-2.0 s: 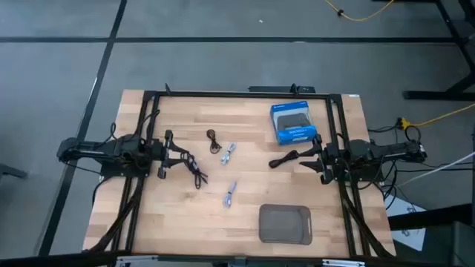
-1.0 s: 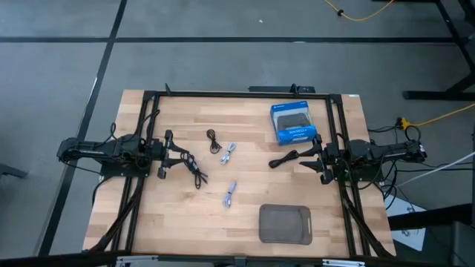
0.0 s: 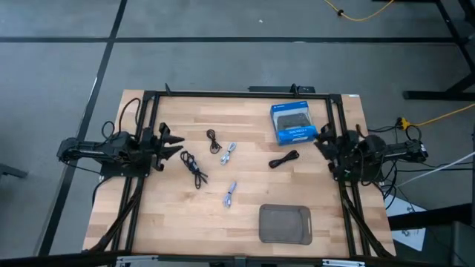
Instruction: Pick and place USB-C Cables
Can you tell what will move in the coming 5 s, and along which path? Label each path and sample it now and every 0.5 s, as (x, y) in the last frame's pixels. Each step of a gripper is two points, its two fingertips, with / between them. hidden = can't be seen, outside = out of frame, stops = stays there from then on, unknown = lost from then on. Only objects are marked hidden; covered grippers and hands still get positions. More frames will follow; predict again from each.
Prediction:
robot's left gripper: (184, 139)/(184, 145) (184, 134)/(184, 139) (183, 131)/(184, 136) (187, 115)/(189, 122) (217, 118)/(219, 124) (221, 125)/(222, 131) (221, 137)/(220, 143) (216, 141)/(214, 146) (220, 144)/(219, 150) (219, 150)/(219, 151) (232, 141)/(232, 141)
robot's right gripper: (315, 142)/(314, 135) (312, 128)/(312, 121) (286, 108)/(292, 104) (288, 122)/(294, 119) (290, 124)/(295, 120) (290, 124)/(295, 120) (289, 124)/(295, 121) (287, 127)/(293, 123) (287, 127)/(292, 123) (290, 120)/(296, 117) (294, 115)/(301, 111)

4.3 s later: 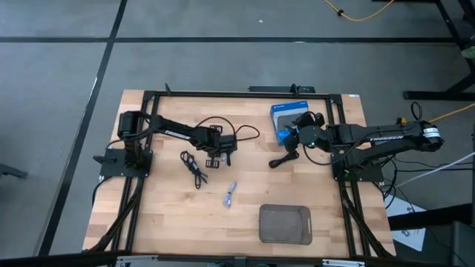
small black coiled cable: hidden hidden hidden (273, 200) (285, 215) (292, 224) stops
robot's left gripper: (219, 147)/(218, 150) (224, 146)/(224, 146) (254, 154)/(254, 154) (279, 196)/(279, 196) (299, 222)/(299, 222) (299, 222)/(299, 224) (299, 218)/(299, 223) (269, 200)/(269, 204) (219, 161)/(219, 165) (219, 130)/(221, 133) (226, 138)/(228, 141)
robot's right gripper: (287, 127)/(293, 123) (294, 114)/(301, 111) (292, 122)/(298, 117) (306, 135)/(312, 131) (306, 137)/(312, 133) (306, 139)/(311, 135) (306, 139)/(311, 135) (305, 141)/(310, 137) (301, 141)/(306, 137) stops

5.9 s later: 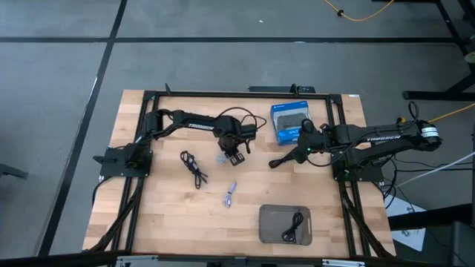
white coiled cable: (226, 154) (226, 154) (260, 180) (282, 215) stops
robot's left gripper: (227, 153)/(229, 156) (230, 157)/(231, 158) (271, 180)/(271, 181) (290, 215)/(290, 215) (290, 216)/(289, 220) (274, 192)/(274, 197) (228, 173)/(232, 177) (232, 189)/(235, 192) (232, 191)/(235, 194) (235, 194)/(239, 197) (226, 186)/(229, 190)

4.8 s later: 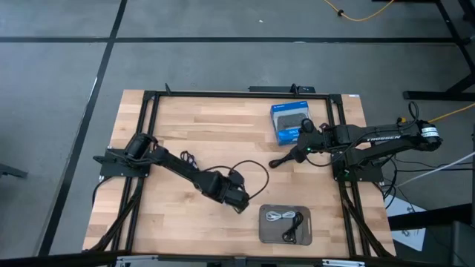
robot's left gripper: (234, 190)/(237, 193) (227, 186)/(230, 189) (228, 187)/(232, 190) (238, 186)/(238, 186) (283, 208)/(283, 208) (288, 219)/(287, 223) (282, 206)/(282, 210) (247, 179)/(247, 184) (205, 162)/(205, 167) (205, 169)/(206, 173) (211, 164)/(212, 168)
robot's right gripper: (299, 143)/(304, 139) (299, 143)/(304, 139) (298, 143)/(304, 139) (298, 143)/(303, 139) (299, 143)/(304, 139) (299, 144)/(304, 140) (299, 144)/(304, 140) (298, 144)/(303, 140) (289, 142)/(294, 138) (280, 145)/(284, 139) (278, 150)/(282, 145)

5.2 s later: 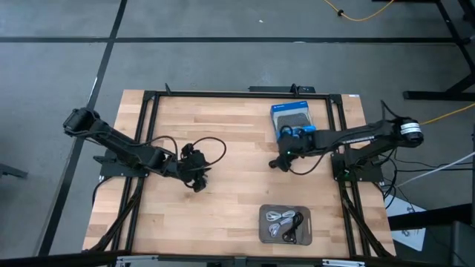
thick black bundled cable: (284, 159) (284, 159) (268, 162) (256, 167) (246, 172) (242, 176) (249, 179) (255, 183) (267, 195) (287, 220) (284, 220)
robot's left gripper: (211, 164)/(212, 168) (211, 164)/(212, 168) (211, 164)/(212, 168) (214, 165)/(216, 169) (238, 174)/(240, 177) (238, 173)/(239, 176) (235, 178)/(236, 181) (237, 183)/(237, 183) (263, 196)/(263, 197) (283, 220)/(283, 220) (282, 217)/(282, 222)
robot's right gripper: (280, 152)/(284, 147) (302, 152)/(308, 149) (290, 155)/(296, 152) (261, 165)/(265, 161) (278, 150)/(282, 145) (291, 151)/(295, 146) (291, 151)/(295, 146) (292, 147)/(296, 142) (297, 131)/(303, 127) stops

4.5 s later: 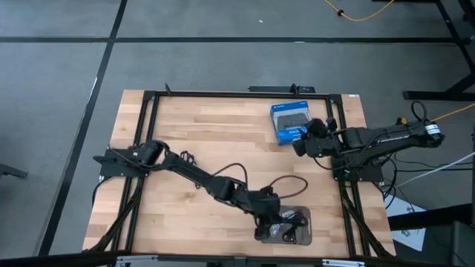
black multi-connector cable: (194, 169) (194, 169) (194, 169) (194, 169) (194, 169) (248, 168) (288, 169) stops
robot's left gripper: (283, 220)/(283, 220) (282, 217)/(282, 222) (247, 184)/(247, 188) (208, 163)/(208, 167) (180, 161)/(182, 164) (225, 166)/(227, 170) (212, 167)/(213, 171) (193, 170)/(193, 175) (193, 164)/(193, 168) (198, 156)/(198, 160) (192, 155)/(192, 159)
robot's right gripper: (299, 130)/(305, 126) (300, 133)/(305, 128) (299, 137)/(305, 133) (299, 139)/(304, 135) (297, 141)/(303, 136) (296, 141)/(301, 137) (302, 152)/(307, 147) (301, 152)/(306, 148) (297, 152)/(302, 148) stops

